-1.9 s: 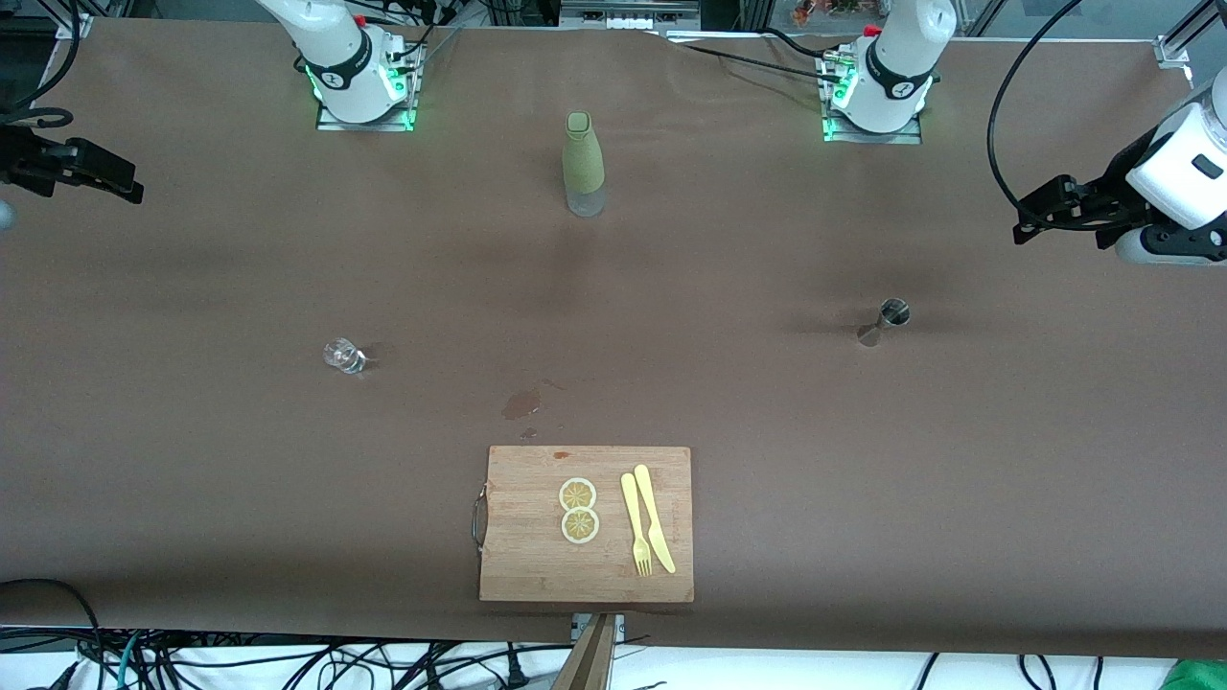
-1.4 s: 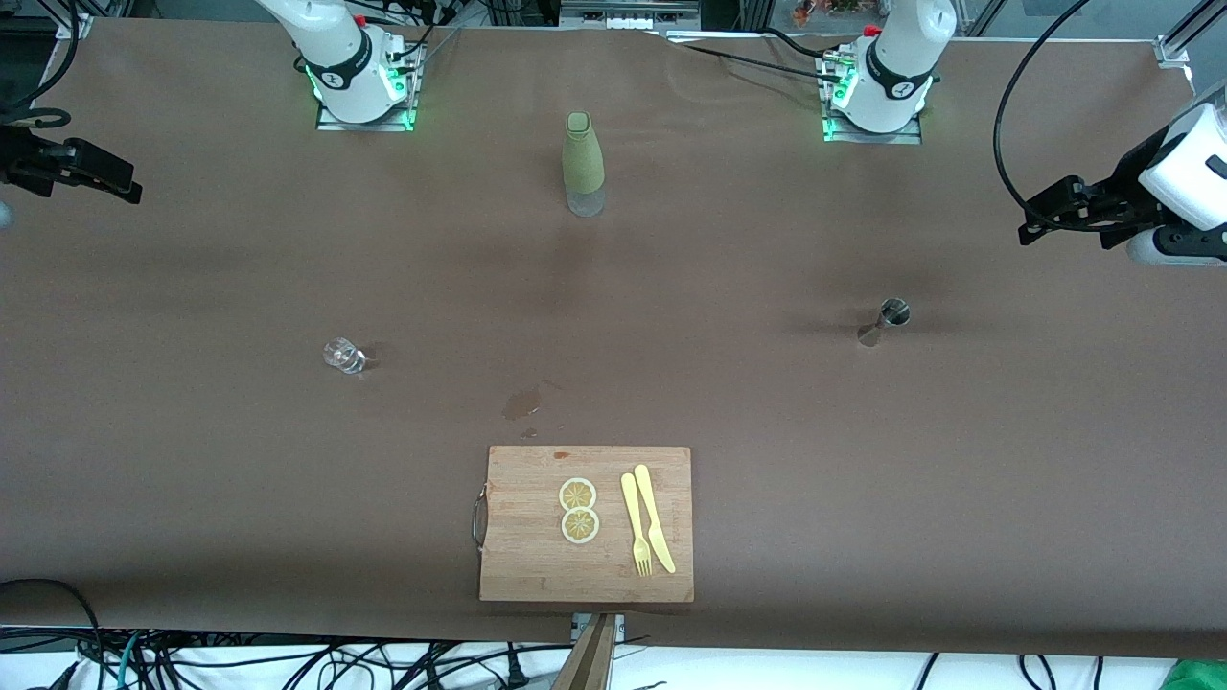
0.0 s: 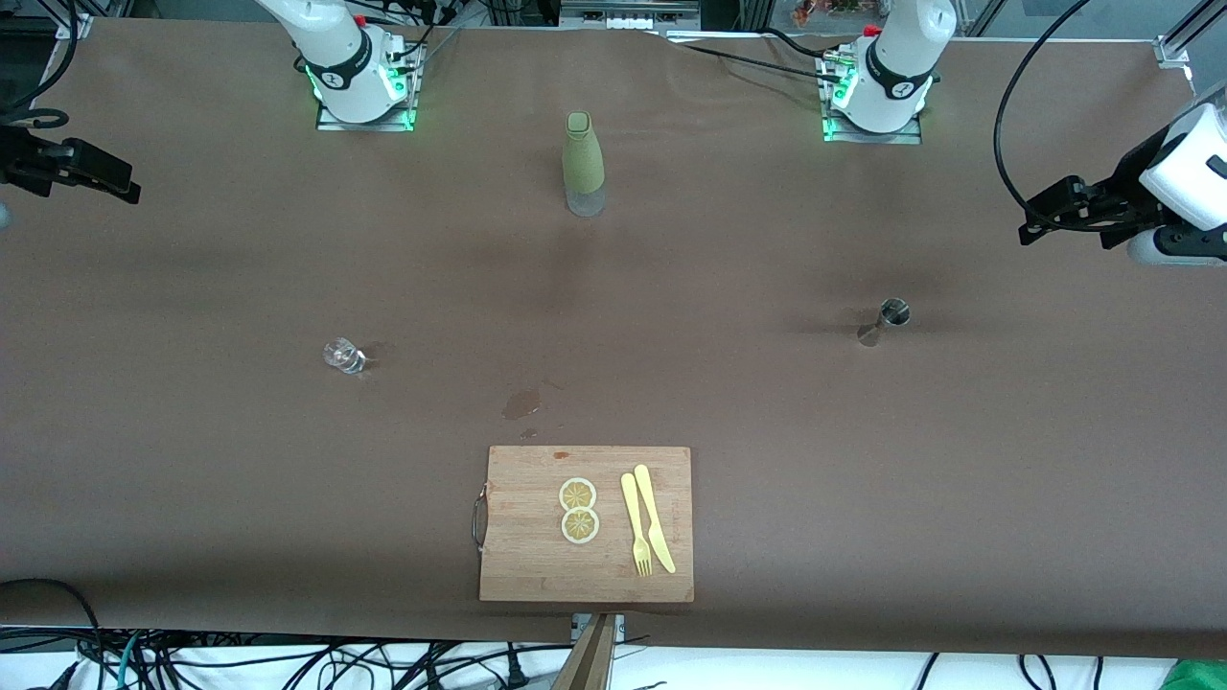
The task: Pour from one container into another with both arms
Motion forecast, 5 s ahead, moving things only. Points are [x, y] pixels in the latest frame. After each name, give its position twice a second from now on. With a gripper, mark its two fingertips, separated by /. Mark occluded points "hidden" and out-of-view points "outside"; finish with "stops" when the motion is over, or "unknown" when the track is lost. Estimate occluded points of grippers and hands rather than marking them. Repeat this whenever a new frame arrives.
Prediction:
robot's left gripper: [1025, 237]/[1099, 239] [1024, 237]/[1099, 239] [1024, 237]/[1099, 239] [1023, 237]/[1098, 239] [1024, 237]/[1098, 239] [1042, 259]/[1115, 261] [1062, 291]/[1125, 308] [1045, 321]/[1087, 354] [1026, 334]/[1050, 377] [989, 339]/[998, 390] [972, 331]/[975, 382]
robot's right gripper: [50, 189]/[132, 196] [50, 189]/[132, 196] [51, 189]/[133, 196] [48, 189]/[131, 196] [47, 189]/[129, 196] [46, 190]/[129, 197] [46, 191]/[129, 198] [44, 195]/[127, 203] [82, 229]/[159, 236] [98, 248]/[173, 244] [136, 306]/[187, 265]

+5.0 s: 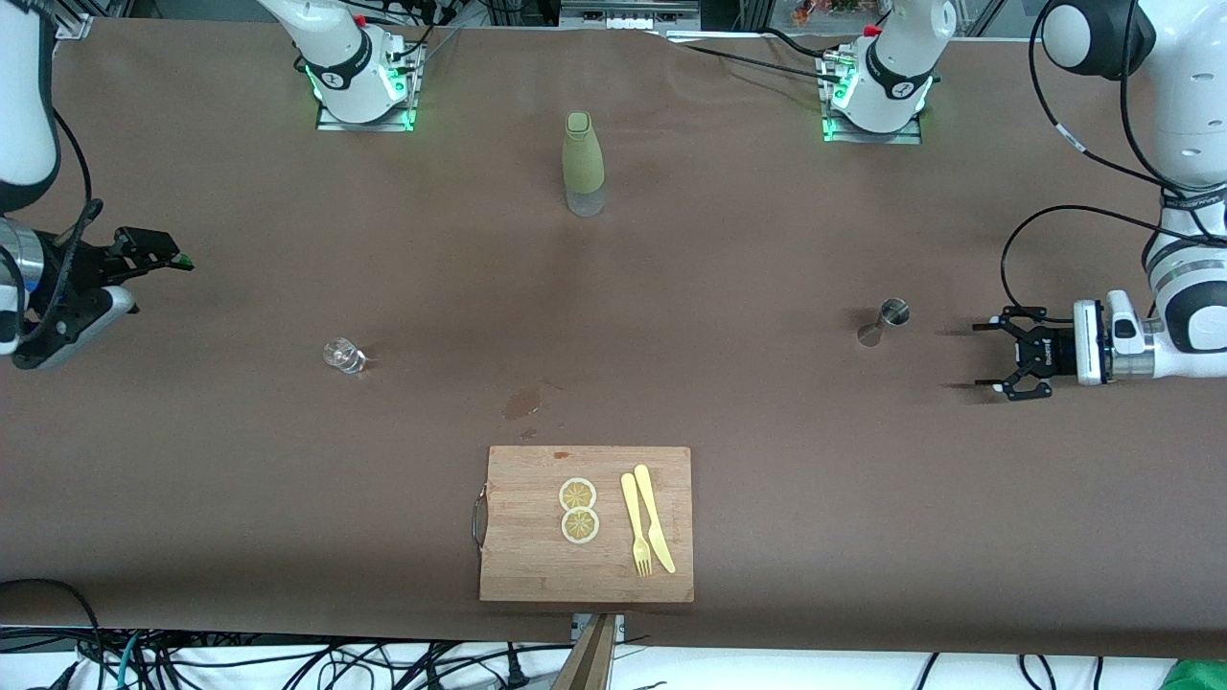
robot's left gripper: [973, 331]/[976, 382] [940, 320]/[937, 369] [899, 316]/[891, 363] [876, 316]/[868, 357] [879, 315]/[871, 354] [876, 320]/[870, 345] [876, 327]/[875, 337] stops
robot's right gripper: [134, 304]/[185, 265] [206, 343]/[222, 288] [265, 371]/[267, 318] [308, 380]/[308, 330] [318, 388]/[321, 338] [334, 389]/[337, 340] [348, 384]/[349, 336] [366, 386]/[368, 337] [378, 383]/[378, 338] [385, 376]/[384, 334] [386, 370]/[385, 335]

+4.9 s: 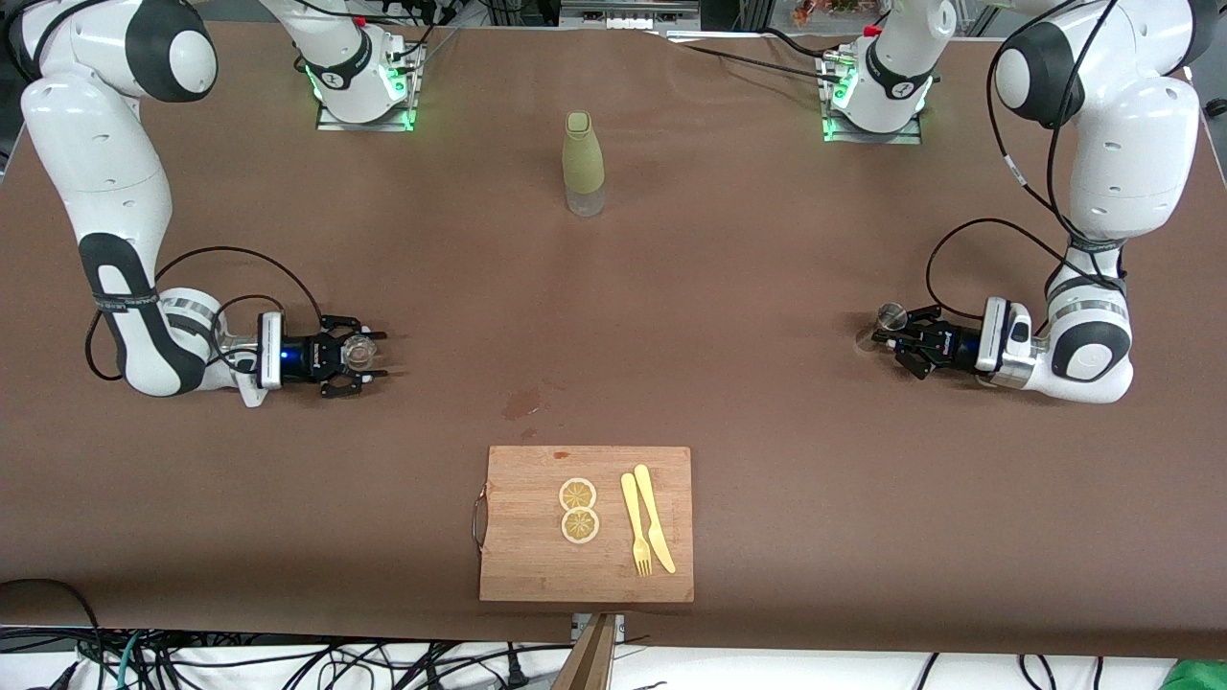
small clear glass: [359, 355] [351, 356] [345, 358] [349, 375] [363, 403] [410, 429] [432, 426] [451, 422] [454, 415] [444, 388] [449, 375]
metal jigger: [882, 326] [889, 322] [873, 332] [810, 347] [716, 363] [613, 359] [581, 370] [551, 381] [531, 389] [525, 392] [519, 391]
robot's left gripper: [874, 326]/[872, 336] [881, 321]/[879, 331] [880, 330]/[878, 341] [811, 347]/[808, 358] [712, 363]/[710, 375] [613, 351]/[612, 363] [584, 360]/[585, 372] [559, 372]/[561, 384] [541, 379]/[544, 390] [535, 383]/[539, 395] [533, 385]/[537, 396]
robot's right gripper: [387, 370]/[386, 335] [382, 369]/[382, 339] [381, 361]/[381, 348] [373, 380]/[373, 367] [398, 411]/[398, 397] [448, 439]/[451, 426] [465, 441]/[467, 427] [488, 426]/[489, 412] [489, 419]/[490, 405] [472, 375]/[471, 361] [478, 371]/[476, 358]

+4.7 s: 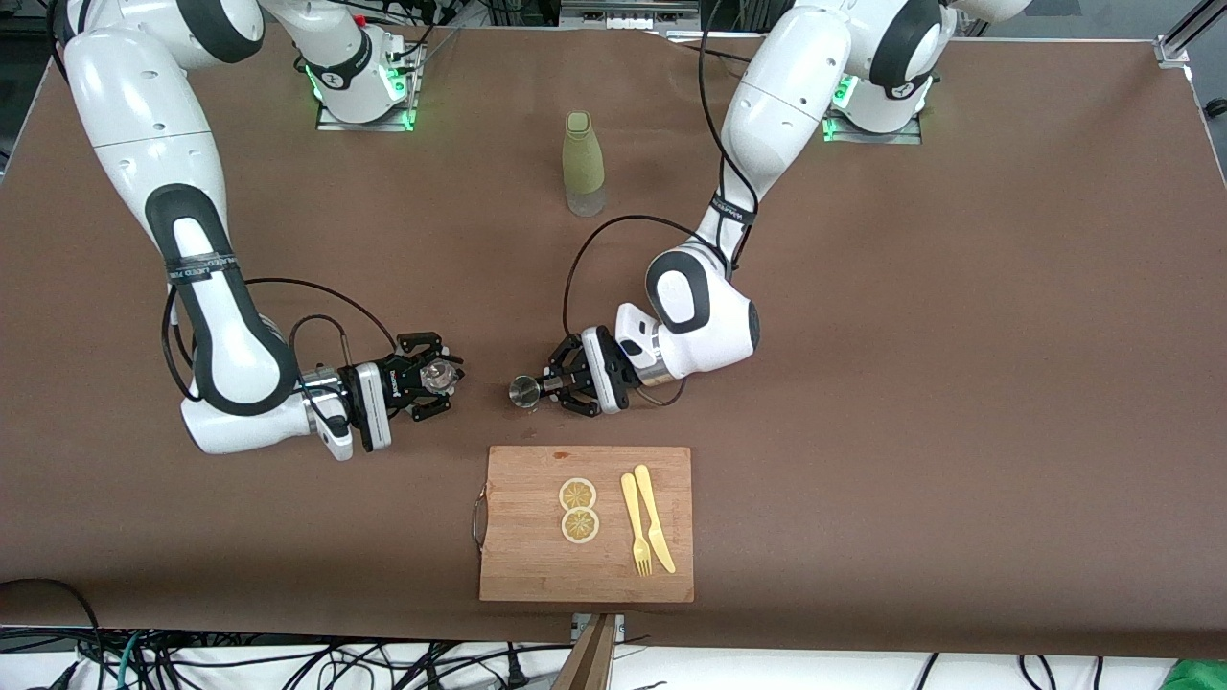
small clear glass: [439, 376] [455, 374] [472, 372] [478, 373] [481, 374] [485, 376] [487, 376] [491, 378] [491, 379] [484, 383] [476, 386]
robot's right gripper: [470, 370]/[468, 357] [485, 370]/[484, 357] [499, 363]/[498, 350] [505, 364]/[504, 351] stops

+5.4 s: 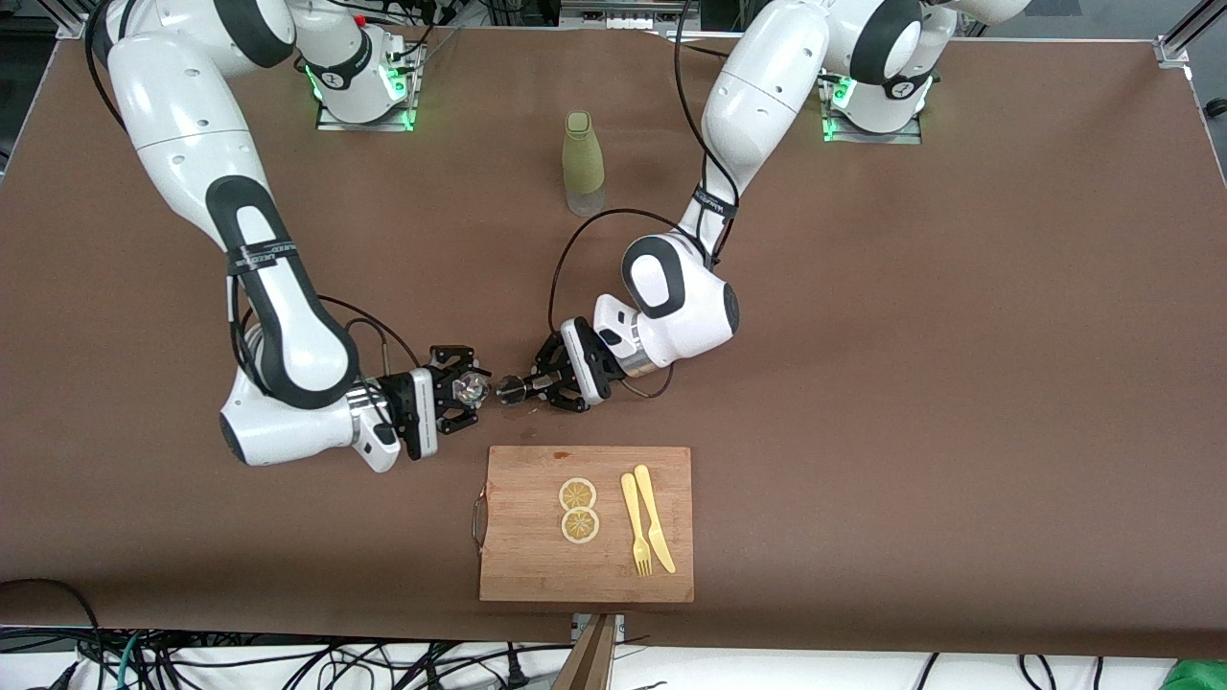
small clear glass: [470, 389] [425, 394] [375, 397] [331, 391] [318, 389] stops
metal jigger: [510, 391] [551, 400] [616, 401] [724, 376] [812, 350] [854, 340] [897, 329] [921, 324] stops
robot's left gripper: [523, 384]/[527, 395] [540, 398]/[543, 411] [614, 397]/[613, 410] [717, 375]/[714, 387] [820, 342]/[816, 352] [893, 328]/[888, 338] [918, 324]/[914, 334] [917, 323]/[913, 332] [927, 316]/[916, 342] [983, 331]/[971, 375] [1124, 336]/[1121, 393]
robot's right gripper: [494, 385]/[493, 371] [461, 394]/[458, 380] [409, 394]/[406, 380] [360, 395]/[359, 382] [352, 396]/[352, 382] [338, 409]/[339, 370] [303, 405]/[304, 355] [223, 412]/[225, 358] [175, 412]/[182, 359] [185, 383]/[214, 351] [155, 325]/[209, 311]

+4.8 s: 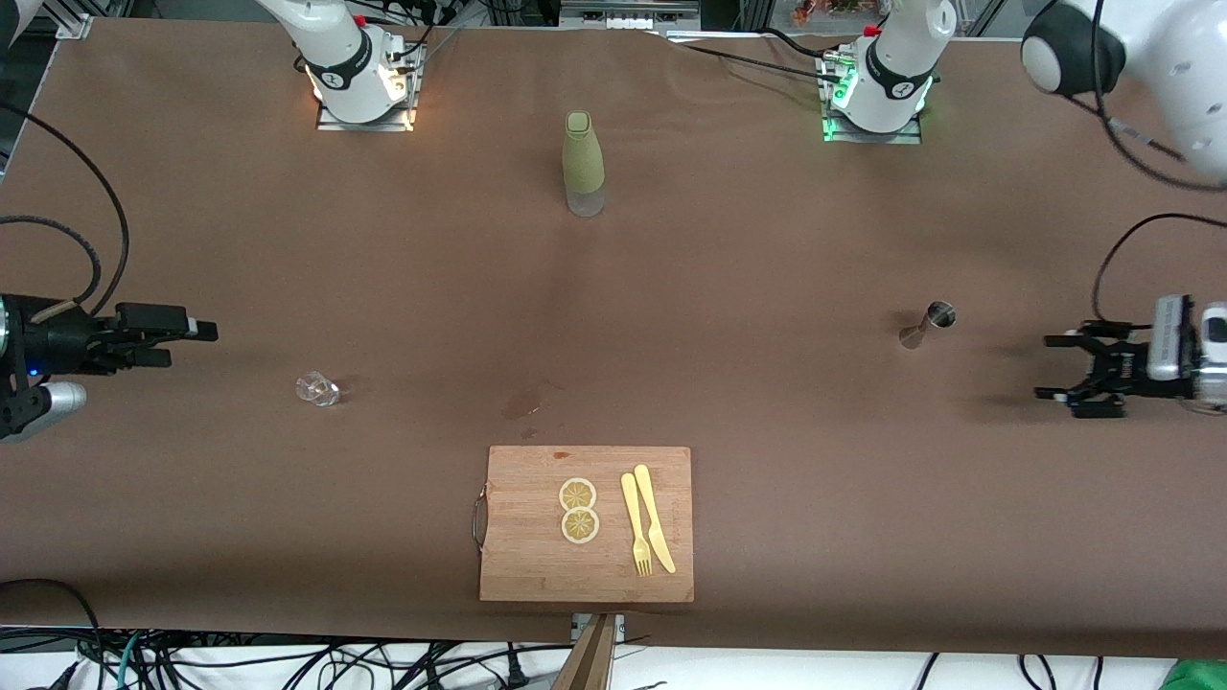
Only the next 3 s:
robot's left gripper: [1045, 344]/[1038, 392] [1178, 293]/[1188, 363] [1124, 236]/[1183, 300] [1039, 222]/[1115, 244] [1041, 223]/[1117, 238] [1003, 234]/[1082, 232] [990, 237]/[1068, 235]
robot's right gripper: [171, 356]/[215, 332] [116, 283]/[180, 273] [57, 241]/[138, 236] [22, 196]/[110, 191] [71, 190]/[156, 187] stops

